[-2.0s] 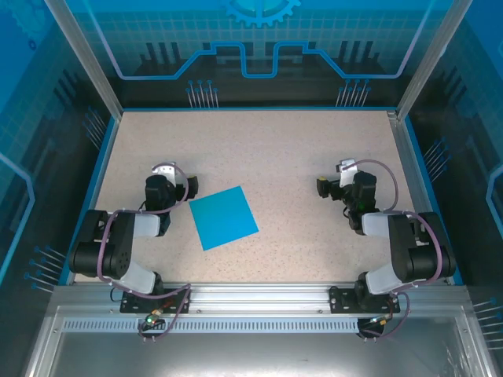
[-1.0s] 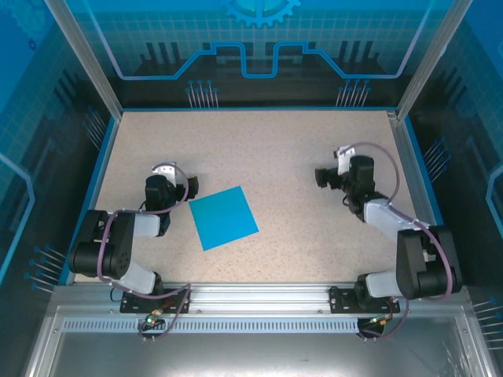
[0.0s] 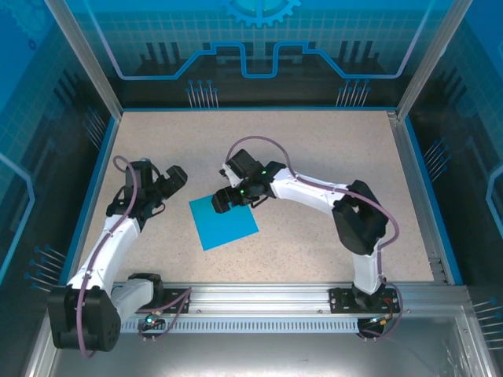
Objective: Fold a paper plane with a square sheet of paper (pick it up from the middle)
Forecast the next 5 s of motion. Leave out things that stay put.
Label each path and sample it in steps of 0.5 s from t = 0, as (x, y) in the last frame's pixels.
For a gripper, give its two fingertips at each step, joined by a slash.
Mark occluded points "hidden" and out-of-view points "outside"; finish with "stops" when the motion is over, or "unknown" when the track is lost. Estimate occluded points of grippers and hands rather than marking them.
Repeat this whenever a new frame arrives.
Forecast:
blue square sheet of paper: (224, 218) (241, 214) (258, 211) (272, 209) stops
robot's left gripper: (159, 191)/(180, 175) (163, 197)/(182, 180) (171, 193)/(188, 178) (205, 184)/(224, 172) (212, 190)/(230, 178) (212, 190)/(230, 178) (210, 182)/(229, 171) (205, 184)/(225, 173) (204, 186)/(223, 175) (209, 195)/(228, 184) (219, 202)/(238, 192)
robot's right gripper: (218, 207)/(238, 200) (216, 218)/(235, 213) (252, 208)/(271, 209) (268, 197)/(288, 201) (263, 192)/(282, 195) (265, 193)/(286, 200) (264, 203)/(289, 203) (262, 209)/(285, 204) (260, 211)/(281, 201) (259, 206)/(285, 201) (259, 210)/(285, 207)

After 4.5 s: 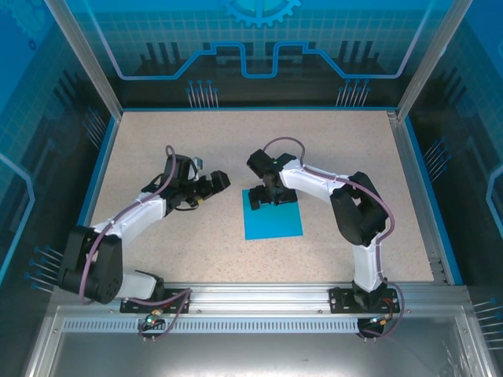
robot's left gripper: (209, 194)/(228, 183) (219, 202)/(238, 192) (218, 202)/(237, 192) (218, 200)/(237, 190) (217, 201)/(237, 191) (217, 200)/(237, 191) (217, 200)/(237, 190) (217, 199)/(237, 189) (217, 199)/(237, 189) (213, 197)/(233, 187) (210, 196)/(231, 186)
robot's right gripper: (259, 206)/(285, 201) (259, 210)/(285, 206) (259, 213)/(285, 209) (260, 214)/(284, 210) (260, 214)/(283, 210) (257, 212)/(282, 208) (259, 213)/(283, 209) (260, 212)/(281, 209) (261, 212)/(279, 209) (259, 205)/(270, 205) (249, 197)/(273, 196)

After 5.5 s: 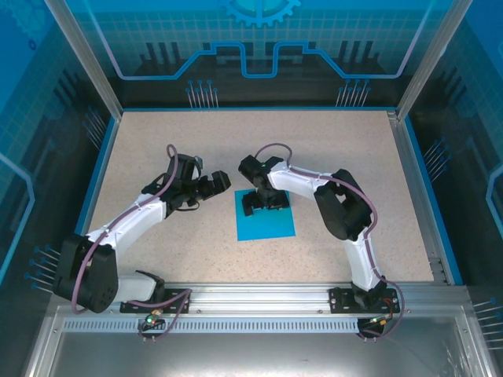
blue square sheet of paper: (264, 214) (265, 213) (258, 202) (256, 202) (256, 203) (257, 204) (259, 205) (262, 206) stops
robot's left gripper: (205, 193)/(227, 183) (205, 194)/(227, 183) (205, 195)/(226, 185) (210, 196)/(231, 185) (227, 198)/(243, 189) (242, 205)/(250, 200) (247, 204)/(250, 202) (250, 207)/(253, 204) (235, 197)/(245, 193) (228, 200)/(239, 195) (229, 200)/(239, 195)
robot's right gripper: (252, 214)/(277, 209) (257, 213)/(275, 209) (257, 200)/(266, 201) (252, 197)/(262, 202) (257, 200)/(271, 206) (263, 201)/(277, 207) (263, 202)/(278, 208) (264, 204)/(278, 209) (264, 208)/(279, 212) stops

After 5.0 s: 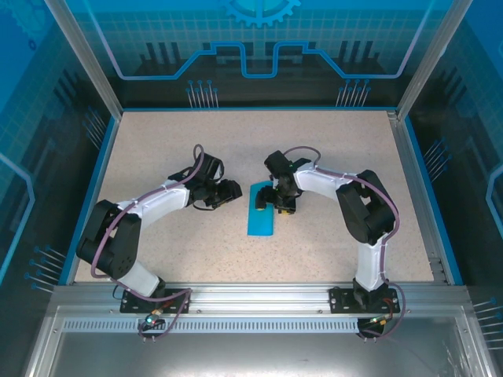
robot's left gripper: (228, 200)/(239, 195) (243, 206)/(248, 203) (252, 209)/(255, 207) (252, 211)/(253, 210) (251, 211)/(253, 210) (251, 211)/(253, 210) (237, 196)/(245, 191) (225, 198)/(234, 193) (226, 199)/(235, 194) (230, 203)/(238, 198) (242, 201)/(248, 198)

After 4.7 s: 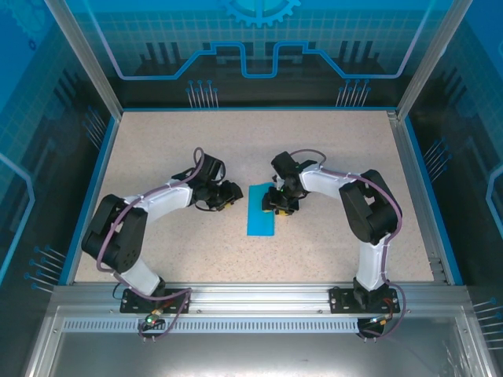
robot's left gripper: (233, 203)/(240, 198) (244, 201)/(250, 198) (253, 204)/(253, 204) stops
robot's right gripper: (267, 211)/(278, 214) (266, 211)/(278, 214) (266, 211)/(278, 214) (266, 211)/(278, 214) (267, 204)/(283, 207) (264, 204)/(265, 205) (265, 212)/(266, 213) (266, 216)/(268, 217) (267, 219)/(268, 219) (269, 224)/(270, 224) (268, 231)/(270, 232)

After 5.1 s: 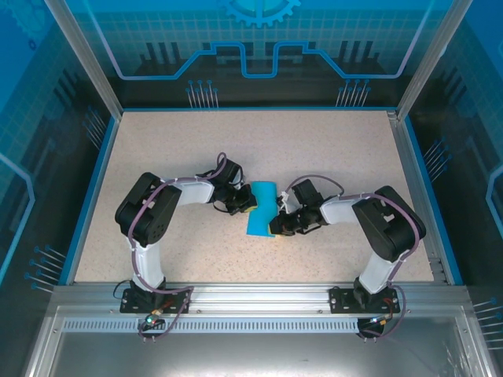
robot's right gripper: (269, 232)/(270, 233) (269, 233)/(270, 233) (269, 233)/(270, 233) (264, 202)/(265, 202) (269, 207)/(270, 207) (269, 203)/(271, 204) (271, 200)/(273, 200) (272, 186)/(274, 186) (274, 192)/(275, 193) (274, 184)/(275, 185) (275, 189)/(276, 190)

